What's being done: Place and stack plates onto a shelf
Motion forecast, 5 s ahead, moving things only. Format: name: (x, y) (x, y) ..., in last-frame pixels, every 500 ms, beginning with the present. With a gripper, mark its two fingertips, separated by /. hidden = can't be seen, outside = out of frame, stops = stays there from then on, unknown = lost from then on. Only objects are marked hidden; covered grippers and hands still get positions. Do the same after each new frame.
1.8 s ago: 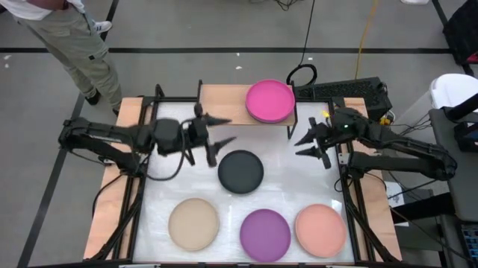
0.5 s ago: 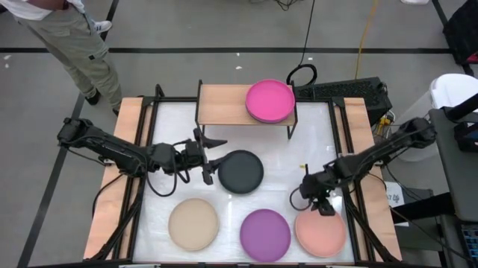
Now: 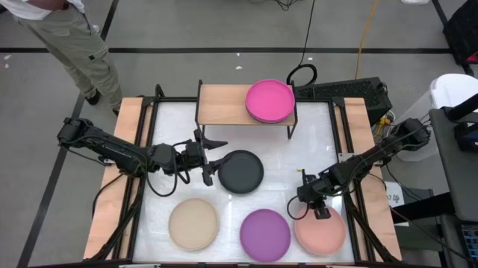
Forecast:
peach plate: (320, 229) (295, 210) (257, 152) (229, 104) (223, 95) (223, 98) stops
robot's left gripper: (228, 143)/(231, 157) (210, 131)/(214, 145) (196, 121)/(201, 136) (196, 123)/(201, 136) (198, 124)/(203, 138) (199, 124)/(204, 138) (218, 152)/(222, 165) (239, 181)/(237, 194) (237, 189)/(234, 200) (235, 192)/(234, 195) (239, 192)/(239, 193)
robot's right gripper: (308, 208)/(306, 203) (299, 198)/(299, 197) (267, 119)/(267, 119) (239, 76)/(239, 76) (236, 80)/(236, 79) (236, 82)/(237, 79) (261, 105)/(260, 100) (296, 150)/(294, 144) (296, 163)/(294, 157) stops

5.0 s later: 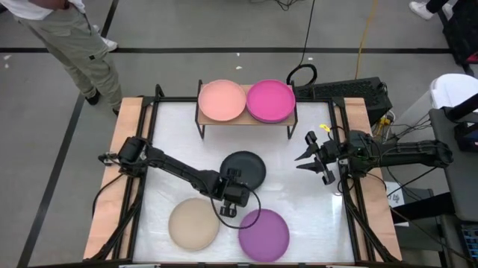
black plate: (243, 172) (232, 128) (220, 92) (223, 100) stops
robot's left gripper: (239, 192)/(239, 193) (231, 153)/(231, 154) (224, 113)/(224, 113) (225, 112)/(226, 116) (223, 107)/(226, 117) (230, 118)/(233, 129) (224, 130)/(227, 141) (221, 144)/(224, 153) stops
robot's right gripper: (297, 166)/(295, 161) (297, 166)/(295, 160) (297, 166)/(295, 160) (297, 166)/(295, 161) (297, 170)/(294, 165) (294, 173)/(292, 168) (288, 178)/(286, 173) (280, 189)/(277, 184) (277, 199)/(275, 194) (276, 206)/(272, 197) (268, 215)/(264, 205)

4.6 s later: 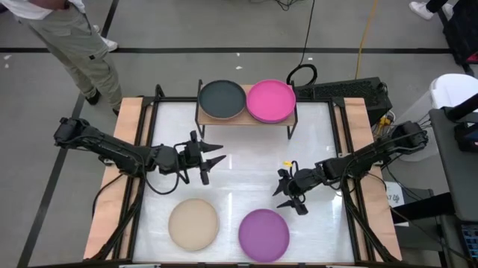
purple plate: (264, 235) (265, 235) (267, 235) (269, 225) (257, 174) (243, 101) (229, 92) (226, 94) (224, 97) stops
robot's left gripper: (223, 147)/(226, 156) (223, 146)/(226, 156) (223, 146)/(226, 156) (223, 146)/(226, 155) (223, 146)/(226, 155) (223, 148)/(225, 158) (223, 151)/(225, 161) (223, 149)/(225, 159) (223, 152)/(225, 161) (225, 170)/(225, 180) (214, 195)/(213, 203)
robot's right gripper: (276, 207)/(272, 196) (266, 216)/(262, 206) (266, 215)/(263, 208) (263, 207)/(263, 207) (258, 150)/(259, 150) (255, 76)/(255, 76) (241, 75)/(241, 75) (239, 75)/(240, 74) (248, 93)/(247, 87) (283, 144)/(282, 137) (293, 165)/(290, 158)

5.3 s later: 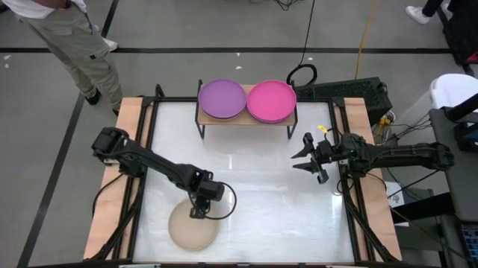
beige plate: (193, 224) (208, 219) (231, 185) (245, 111) (242, 86) (228, 89) (223, 94) stops
robot's left gripper: (209, 197)/(207, 205) (206, 200)/(206, 201) (228, 160)/(228, 161) (227, 85)/(227, 85) (223, 71)/(223, 72) (200, 83)/(200, 83) (200, 81)/(205, 83) (196, 78)/(200, 83) (193, 103)/(195, 108) (192, 122)/(193, 126) (192, 133)/(193, 137)
robot's right gripper: (293, 165)/(290, 158) (293, 165)/(290, 158) (292, 166)/(290, 159) (291, 163)/(289, 156) (291, 161)/(289, 154) (291, 161)/(290, 154) (291, 161)/(289, 154) (292, 163)/(290, 155) (304, 160)/(302, 153) stops

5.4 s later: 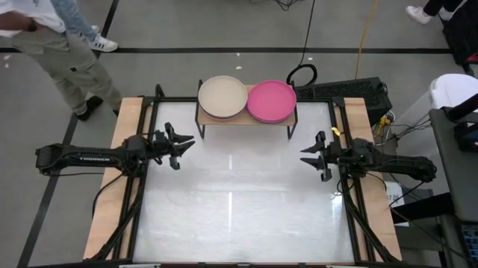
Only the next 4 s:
robot's left gripper: (194, 138)/(195, 142) (196, 143)/(196, 147) (197, 149)/(197, 149) stops

